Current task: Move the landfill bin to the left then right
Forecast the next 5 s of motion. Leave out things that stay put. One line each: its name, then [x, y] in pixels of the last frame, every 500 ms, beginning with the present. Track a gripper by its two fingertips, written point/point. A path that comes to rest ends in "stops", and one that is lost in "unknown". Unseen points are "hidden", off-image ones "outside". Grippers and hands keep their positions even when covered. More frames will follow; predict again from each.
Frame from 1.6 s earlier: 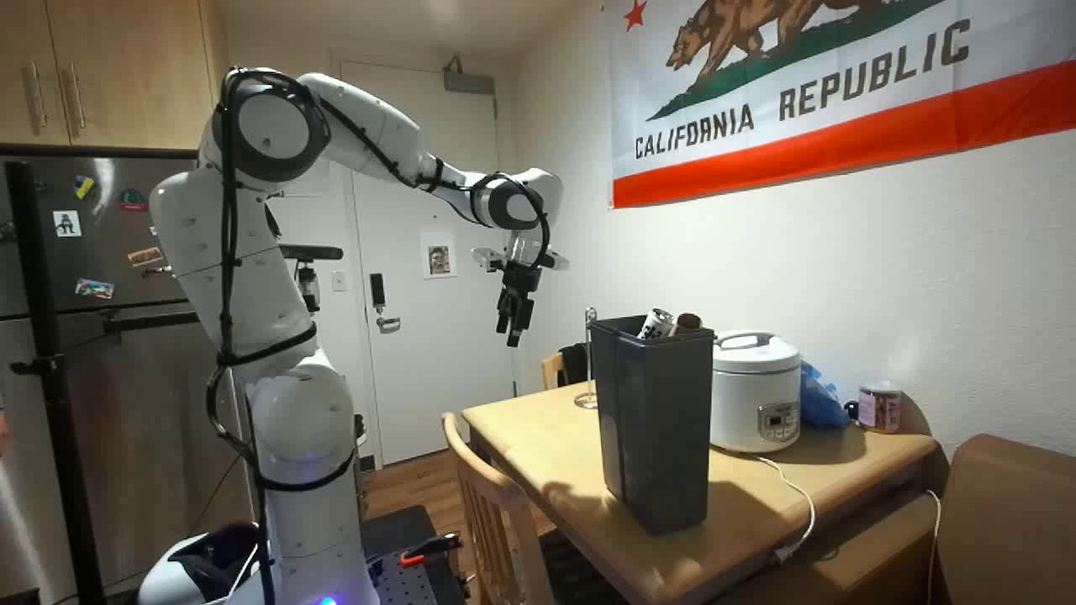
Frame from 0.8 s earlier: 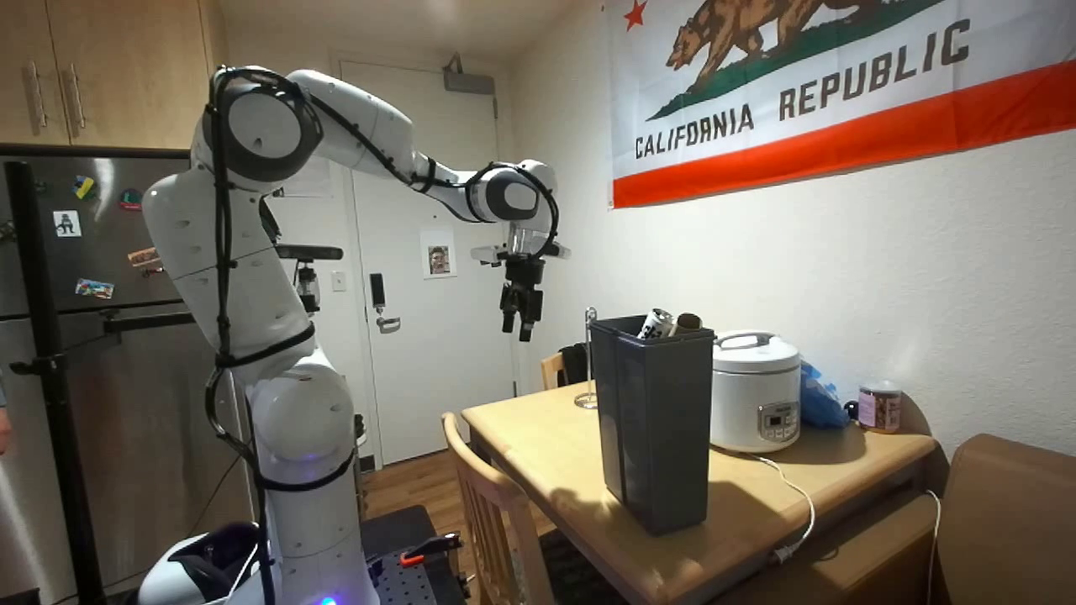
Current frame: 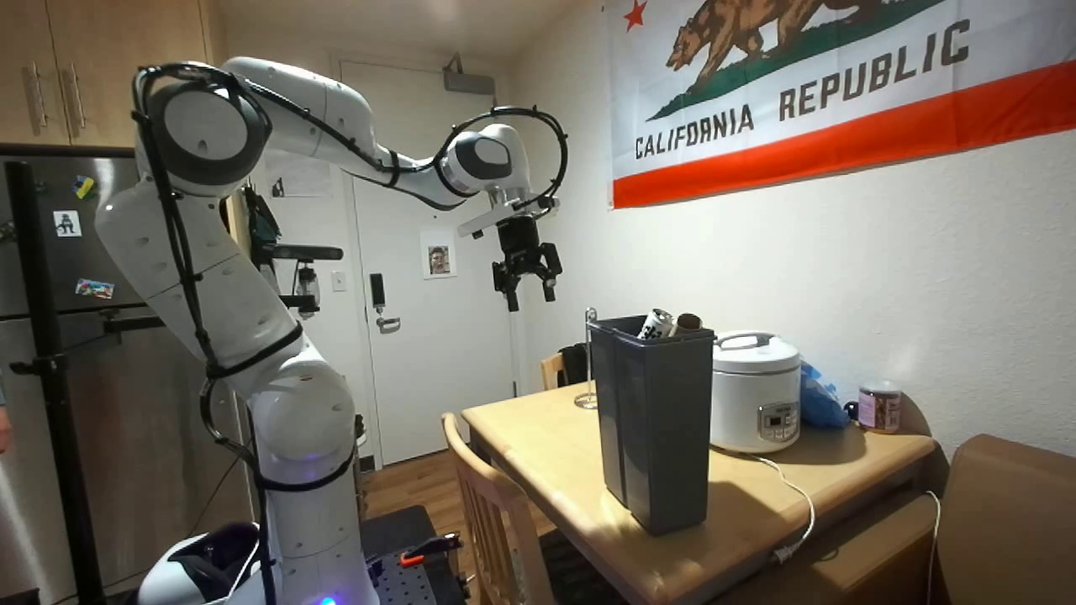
dark gray landfill bin: [652, 418] [652, 418] [652, 418] [652, 418] [652, 418] [652, 418] [649, 419] [648, 423] [645, 422] [636, 411] [627, 397]
gripper: [551, 302]/[516, 311] [561, 307]/[525, 316] [587, 312]/[544, 324] [607, 311]/[564, 327] [615, 326]/[573, 341] [618, 334]/[576, 348] [610, 352]/[588, 358] [601, 353]/[598, 354] [600, 353]/[597, 354] [594, 349]/[591, 350] [582, 330]/[580, 331]

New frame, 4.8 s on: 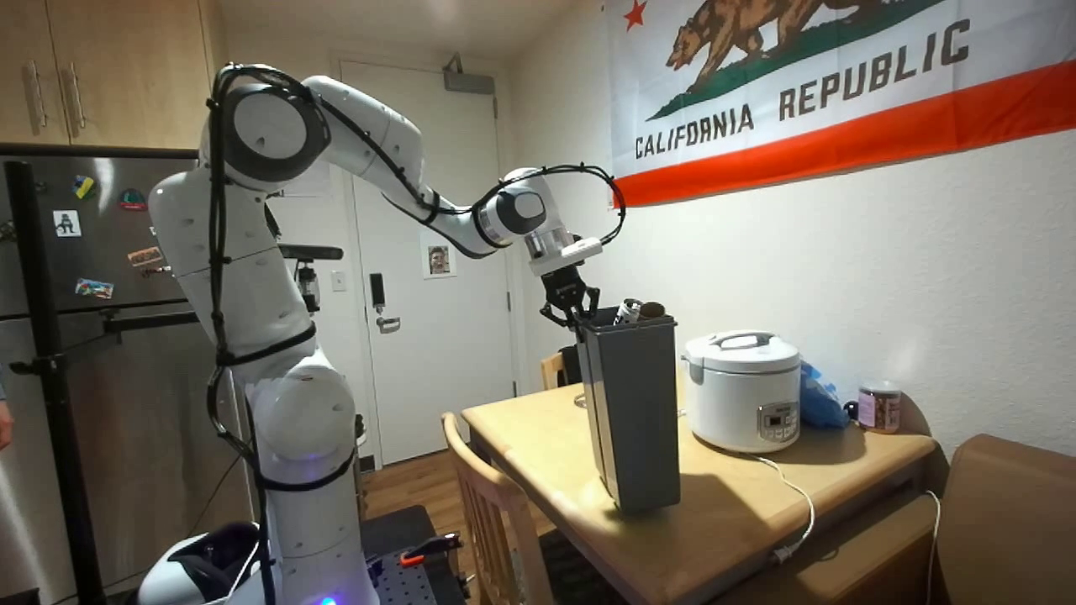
dark gray landfill bin: [630, 405] [623, 386] [615, 367] [607, 352] [597, 356] [587, 360] [580, 362] [572, 365] [566, 366] stops
gripper: [587, 340]/[584, 341] [574, 315]/[572, 316] [565, 301]/[562, 303] [565, 306]/[562, 307] [559, 331]/[557, 332] [552, 309]/[551, 310] [550, 310]/[549, 311] [543, 319]/[541, 320] [543, 318]/[540, 319] [550, 292]/[536, 300] [547, 270]/[527, 281]

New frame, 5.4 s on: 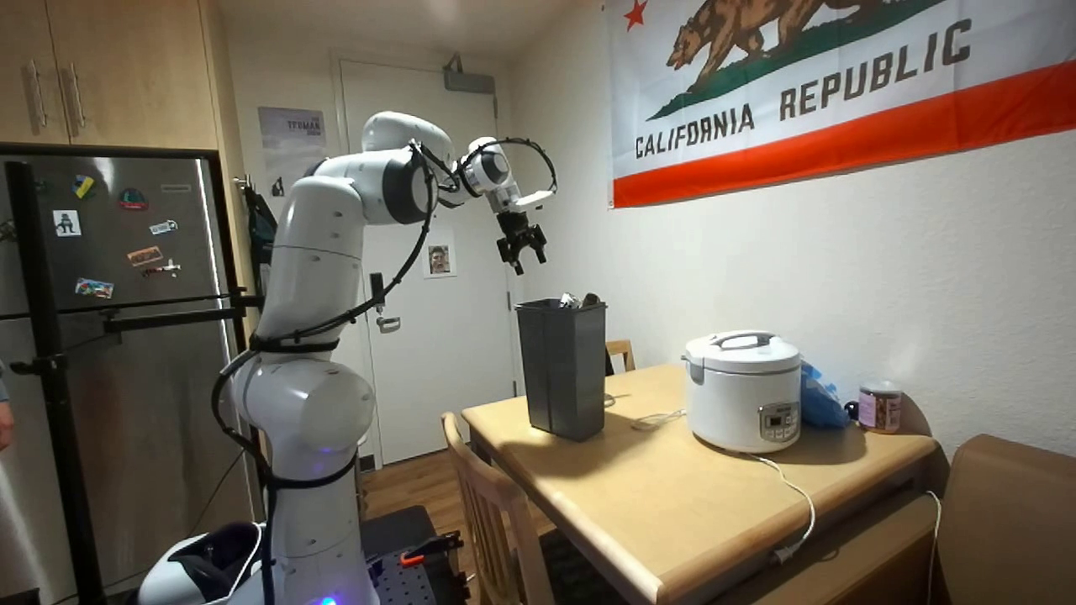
dark gray landfill bin: [563, 366] [563, 366] [563, 366] [563, 366] [563, 366] [563, 367] [561, 367] [561, 368] [573, 370] [586, 371] [591, 382]
gripper: [541, 263]/[521, 274] [539, 269]/[520, 279] [542, 290]/[522, 299] [540, 304]/[519, 311] [535, 321]/[520, 326] [532, 325]/[529, 326] [532, 325]/[530, 326] [528, 323]/[527, 324] [530, 316]/[528, 317] [544, 319]/[542, 320] [552, 329]/[549, 330]

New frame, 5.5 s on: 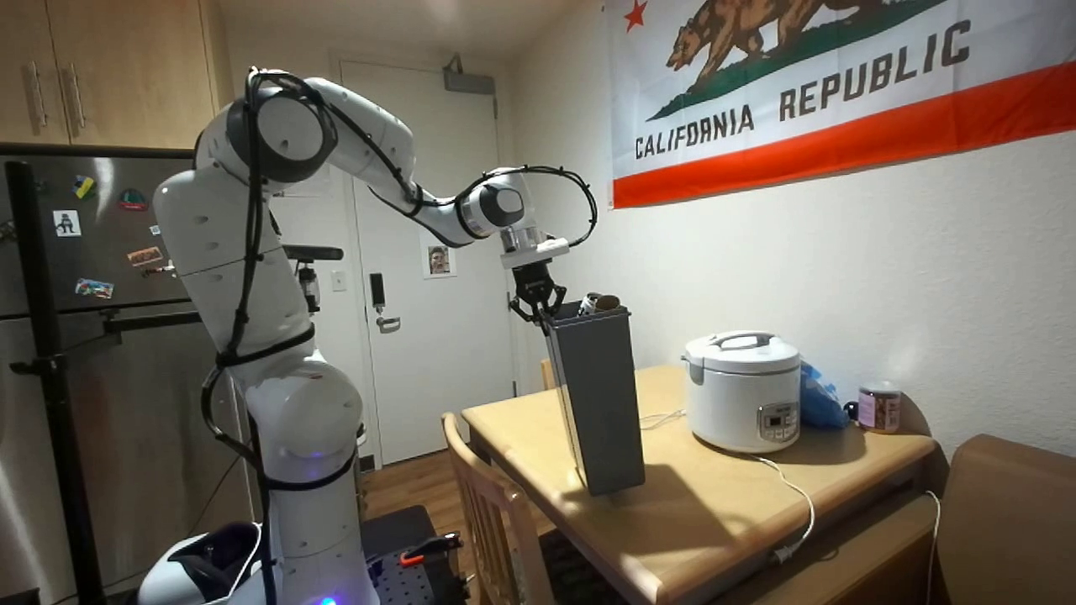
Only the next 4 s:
dark gray landfill bin: [597, 395] [608, 403] [619, 412] [633, 405] [639, 403] [643, 402] [642, 408] [638, 414] [639, 416]
gripper: [550, 334]/[547, 335] [554, 345]/[552, 346] [572, 347]/[570, 348] [585, 347]/[582, 348] [590, 347]/[587, 348] stops

